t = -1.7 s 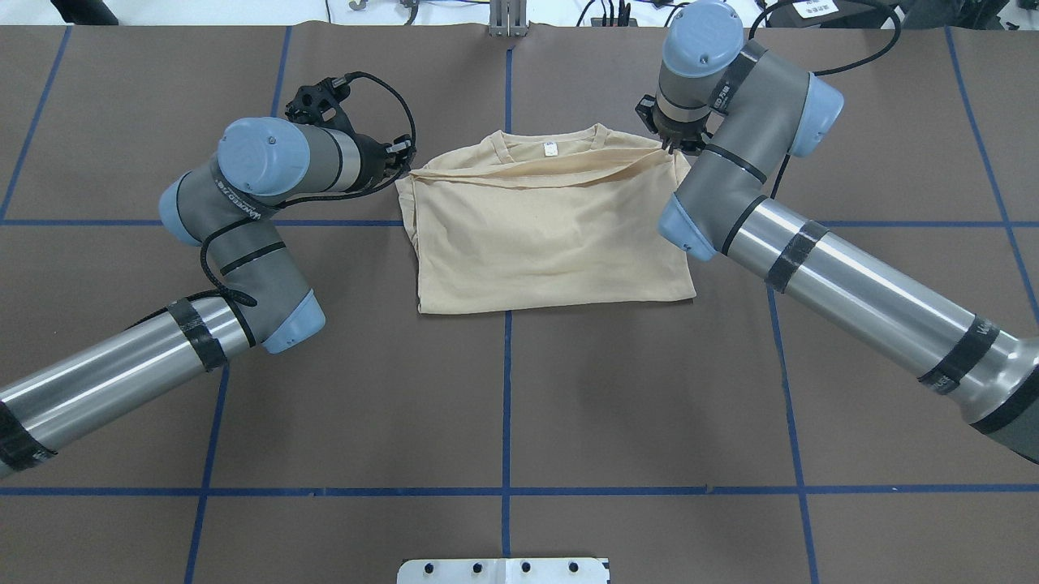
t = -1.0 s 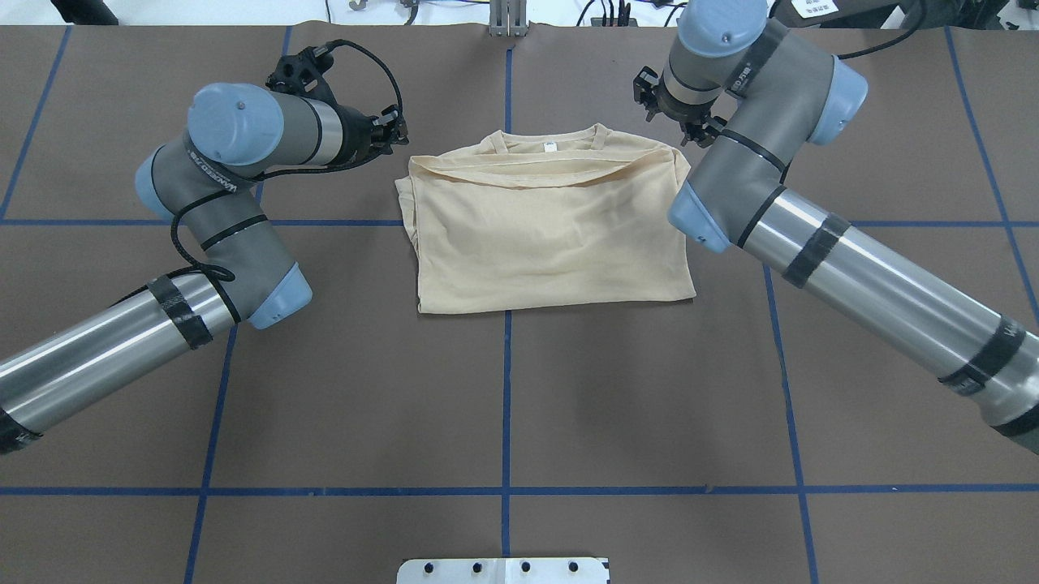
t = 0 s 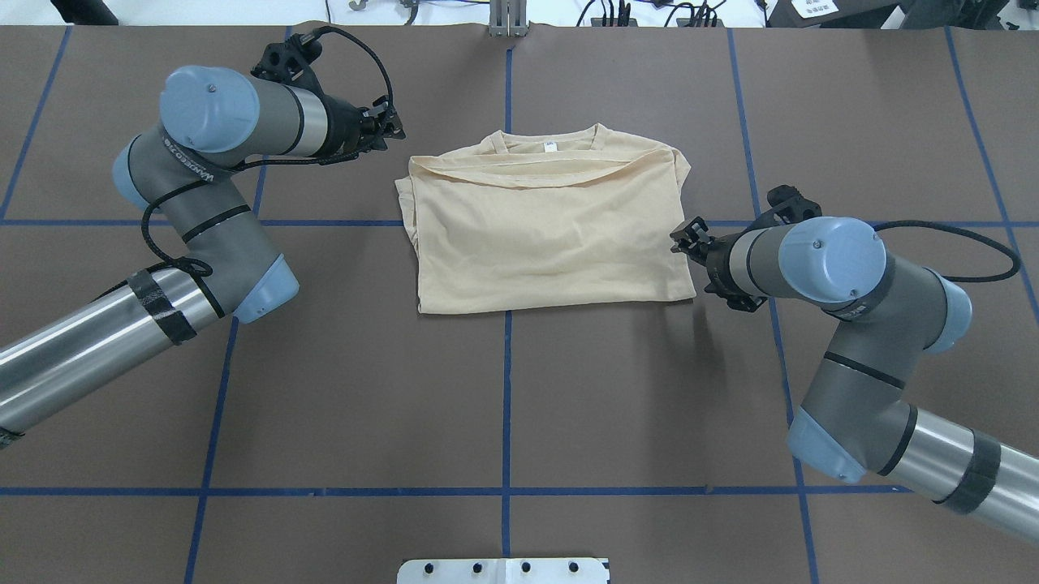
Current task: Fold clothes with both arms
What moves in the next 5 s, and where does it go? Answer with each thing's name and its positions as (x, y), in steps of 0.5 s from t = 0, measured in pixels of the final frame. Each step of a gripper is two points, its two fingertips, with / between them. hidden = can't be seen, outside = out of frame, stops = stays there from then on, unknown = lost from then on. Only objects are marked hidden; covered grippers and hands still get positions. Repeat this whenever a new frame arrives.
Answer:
cream t-shirt: (547, 222) (547, 222) (547, 222) (559, 234) (589, 278) (627, 361) (643, 396) stops
robot's left gripper: (385, 142)/(401, 132) (385, 143)/(402, 132) (385, 143)/(403, 132) (385, 143)/(403, 132) (390, 139)/(409, 127) (399, 164)/(419, 150) (406, 237)/(432, 217) (439, 356)/(471, 338) (459, 384)/(490, 368) (458, 377)/(485, 363) (459, 371)/(478, 361)
robot's right gripper: (677, 249)/(708, 285) (672, 261)/(702, 295) (676, 270)/(697, 294) (690, 292)/(691, 293) (723, 371)/(724, 372) (707, 525)/(708, 526) (701, 549)/(730, 573) (726, 403)/(778, 460) (723, 329)/(770, 382) (725, 324)/(772, 375) (726, 323)/(772, 373)

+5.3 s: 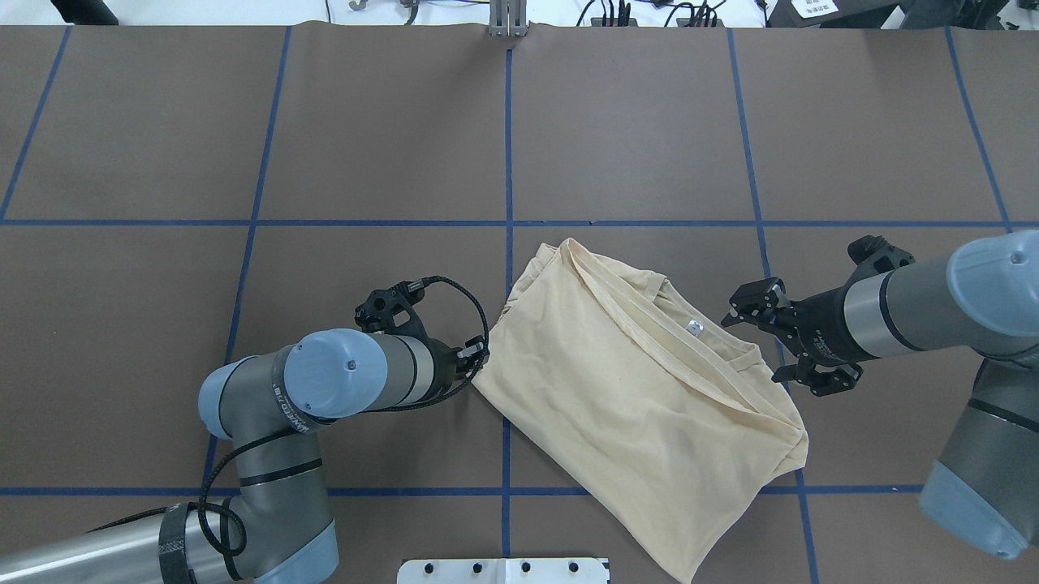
cream t-shirt: (643, 396) (577, 356) (547, 324) (532, 307) stops
robot's left gripper: (463, 354)/(467, 352) (443, 244)/(444, 244) (459, 145)/(463, 144) (412, 172)/(439, 165) (385, 187)/(413, 179) stops
robot's right gripper: (721, 321)/(767, 370) (712, 317)/(758, 366) (682, 300)/(727, 348) (621, 313)/(667, 359) (565, 402)/(606, 433) (574, 419)/(613, 452) (580, 410)/(614, 449) (582, 416)/(615, 458) (590, 425)/(621, 465) (602, 438)/(604, 440) (612, 437)/(613, 439)

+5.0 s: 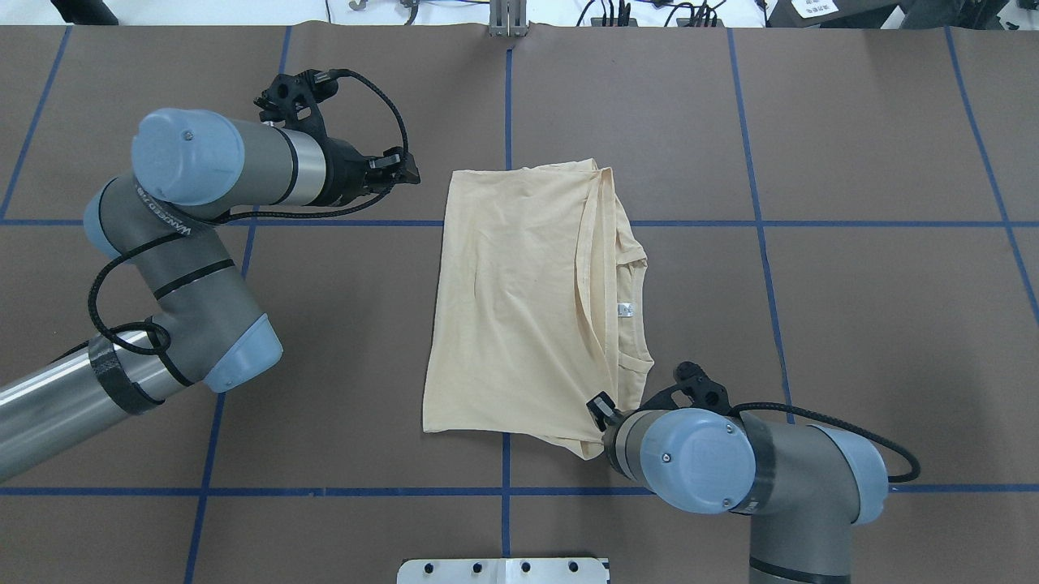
cream t-shirt: (536, 307) (549, 322) (550, 324) (550, 324) (550, 325) (550, 325) (550, 326) (550, 343) (546, 371) (537, 355) (537, 331)
robot's left gripper: (389, 187)/(418, 178) (413, 292)/(439, 275) (428, 399)/(454, 380) (436, 442)/(461, 424) (440, 460)/(463, 444) (443, 461)/(460, 450) (454, 455)/(454, 455) (460, 464)/(461, 464) (470, 514)/(470, 514) (463, 470)/(463, 470) (436, 359)/(436, 358)
robot's right gripper: (611, 437)/(612, 439) (635, 452)/(637, 454) (637, 456)/(639, 458) (637, 458)/(638, 460) (635, 458)/(637, 460) (636, 459)/(637, 461) (636, 459)/(638, 461) (637, 459)/(638, 461) (657, 477)/(658, 479) (648, 422)/(649, 424) (621, 310)/(623, 312)

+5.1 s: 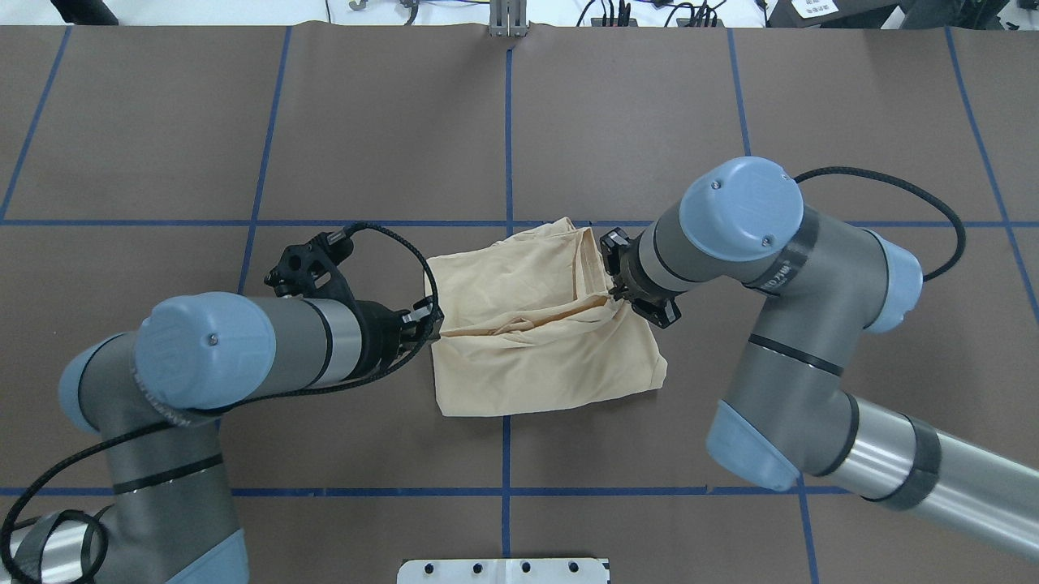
cream t-shirt: (539, 326) (532, 312) (538, 298) stops
robot's left gripper: (433, 332)/(433, 332) (420, 255)/(420, 255) (392, 206)/(403, 200) (373, 185)/(396, 174) (286, 174)/(311, 170) (69, 118)/(98, 126) outside outside outside outside outside
robot's right gripper: (616, 293)/(618, 295) (595, 247)/(596, 249) (587, 183)/(597, 194) (636, 110)/(676, 147) (784, 85)/(838, 109) (1020, 60)/outside outside outside outside outside outside

